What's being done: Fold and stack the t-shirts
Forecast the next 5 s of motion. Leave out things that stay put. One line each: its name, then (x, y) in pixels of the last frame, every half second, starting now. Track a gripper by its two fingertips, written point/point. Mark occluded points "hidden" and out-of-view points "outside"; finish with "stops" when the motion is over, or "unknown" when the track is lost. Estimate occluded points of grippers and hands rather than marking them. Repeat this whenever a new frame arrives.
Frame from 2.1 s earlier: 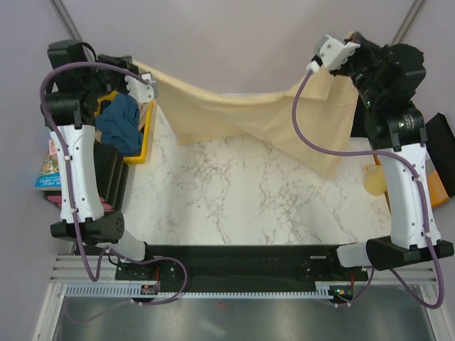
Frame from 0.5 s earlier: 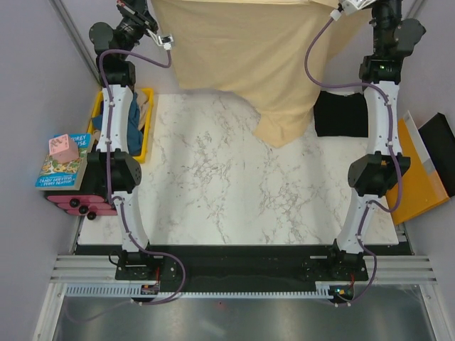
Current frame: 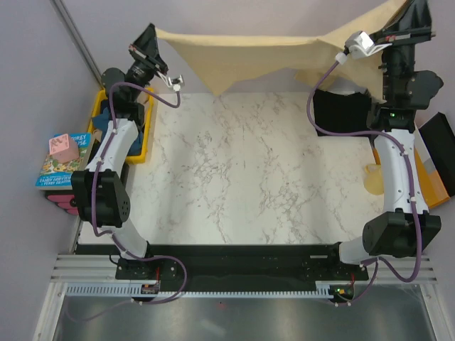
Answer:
pale yellow t-shirt: (281, 55) (262, 127) (262, 143) (260, 154) (259, 158) (259, 156) (258, 151) (256, 145) stops
robot's left gripper: (153, 26)/(153, 26) (169, 142)/(169, 142) (171, 182)/(171, 182) (164, 207)/(164, 207) (166, 213)/(166, 213) (166, 200)/(166, 200) (165, 185)/(165, 185) (164, 171)/(164, 171) (166, 149)/(161, 170) (166, 145)/(161, 168) (181, 180)/(173, 202)
robot's right gripper: outside (351, 124)/(351, 124) (337, 189)/(337, 189) (340, 198)/(340, 198) (336, 209)/(336, 209) (334, 193)/(334, 193) (332, 158)/(332, 158) (331, 133)/(331, 133) (326, 128)/(327, 116) (336, 139)/(337, 134) (334, 164)/(335, 160)

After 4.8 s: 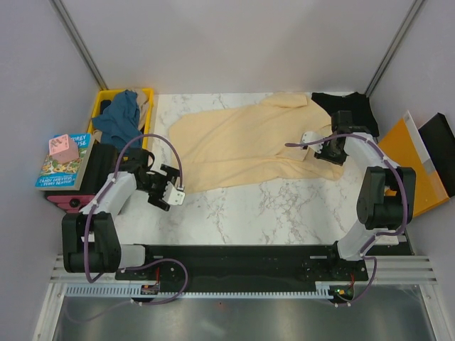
robot's left gripper: (178, 177)/(170, 199) (184, 180)/(176, 198) (179, 182)/(178, 184) (179, 180)/(178, 181) (179, 179)/(178, 180) (179, 176)/(178, 178) (179, 176)/(178, 177) (179, 176)/(179, 177) (178, 178)/(177, 178) (170, 175)/(170, 175) (168, 170)/(163, 183)
robot's right gripper: (334, 163)/(335, 159) (333, 168)/(334, 164) (331, 173)/(333, 166) (320, 177)/(322, 172) (328, 169)/(332, 165) (329, 179)/(332, 176) (328, 183)/(331, 180) (329, 178)/(331, 176) (331, 175)/(331, 175) (339, 166)/(339, 166) (341, 174)/(347, 165)

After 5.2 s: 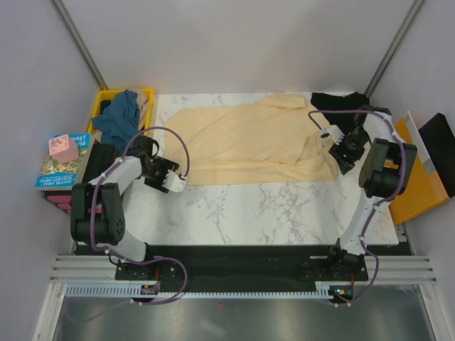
pale yellow t-shirt: (252, 142) (252, 142) (252, 142) (252, 142) (252, 142) (250, 156) stops
robot's left gripper: (168, 168)/(162, 182) (170, 172)/(164, 187) (172, 175)/(166, 190) (176, 171)/(171, 182) (173, 177)/(172, 178) (169, 195)/(169, 196) (171, 176)/(162, 197) (168, 143)/(165, 166) (171, 150)/(168, 172) stops
robot's right gripper: (342, 173)/(347, 165) (330, 181)/(331, 169) (322, 181)/(323, 170) (323, 183)/(323, 175) (323, 183)/(323, 183) (326, 197)/(326, 197) (325, 199)/(324, 185) (313, 153)/(316, 138) (304, 175)/(302, 160) (299, 184)/(295, 170) (294, 183)/(291, 172)

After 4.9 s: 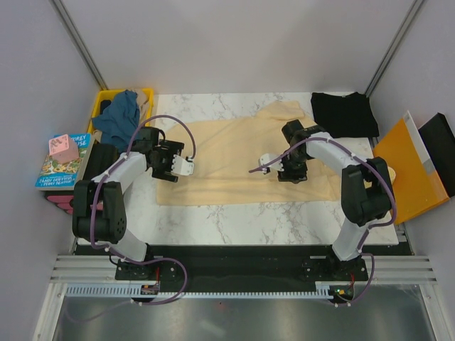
robot's left gripper: (173, 149)/(169, 171) (173, 149)/(169, 171) (174, 150)/(170, 171) (175, 150)/(171, 171) (176, 150)/(171, 171) (176, 150)/(172, 171) (177, 150)/(172, 172) (180, 152)/(175, 174) (183, 153)/(178, 174) stops
robot's right gripper: (294, 183)/(292, 172) (292, 182)/(291, 176) (291, 171)/(291, 170) (289, 159)/(289, 158) (283, 155)/(283, 155) (283, 153)/(283, 143) (298, 141)/(301, 134) (313, 152)/(317, 145) (316, 153)/(320, 149) (310, 153)/(314, 150) (311, 153)/(315, 150)

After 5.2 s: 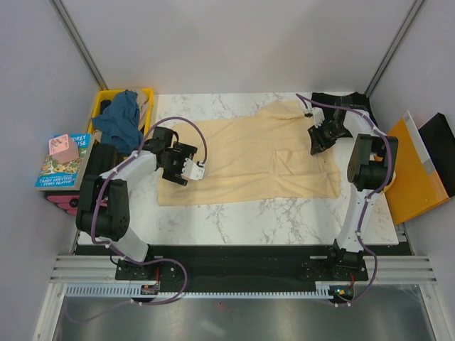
robot's left gripper: (187, 153)/(180, 174) (188, 153)/(181, 174) (188, 152)/(181, 173) (188, 152)/(182, 173) (190, 152)/(183, 173) (190, 152)/(183, 173) (191, 152)/(184, 173) (186, 151)/(182, 174) (188, 185)/(178, 206) (188, 190)/(178, 210) (186, 194)/(182, 199)
robot's right gripper: (312, 153)/(315, 150) (313, 153)/(316, 151) (313, 153)/(315, 152) (314, 154)/(314, 154) (315, 147)/(315, 147) (317, 144)/(317, 144) (310, 141)/(316, 136) (321, 142)/(328, 130) (313, 194)/(311, 179) (315, 209)/(312, 194) (314, 206)/(312, 196)

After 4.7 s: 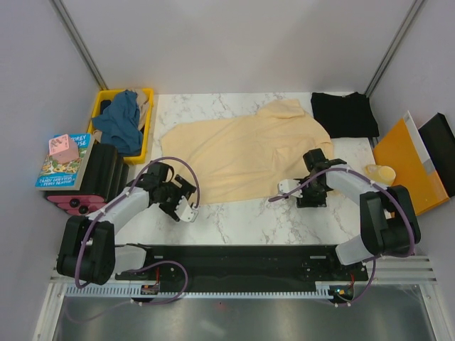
pale yellow t-shirt: (251, 155) (251, 156) (251, 156) (251, 156) (251, 167) (251, 176) stops
robot's left gripper: (189, 186)/(180, 205) (183, 198)/(183, 198) (182, 201)/(182, 201) (182, 201)/(182, 201) (179, 206)/(179, 206) (179, 214)/(174, 222) (183, 159)/(177, 182) (175, 120)/(177, 142) (187, 142)/(183, 163) (187, 141)/(183, 162) (183, 132)/(181, 153)
robot's right gripper: (314, 206)/(311, 193) (314, 205)/(314, 205) (313, 202)/(310, 191) (311, 197)/(309, 187) (311, 196)/(311, 196) (317, 225)/(313, 217) (304, 186)/(304, 173) (305, 127)/(314, 122) (292, 126)/(301, 123) (299, 121)/(299, 121) (291, 117)/(291, 117)

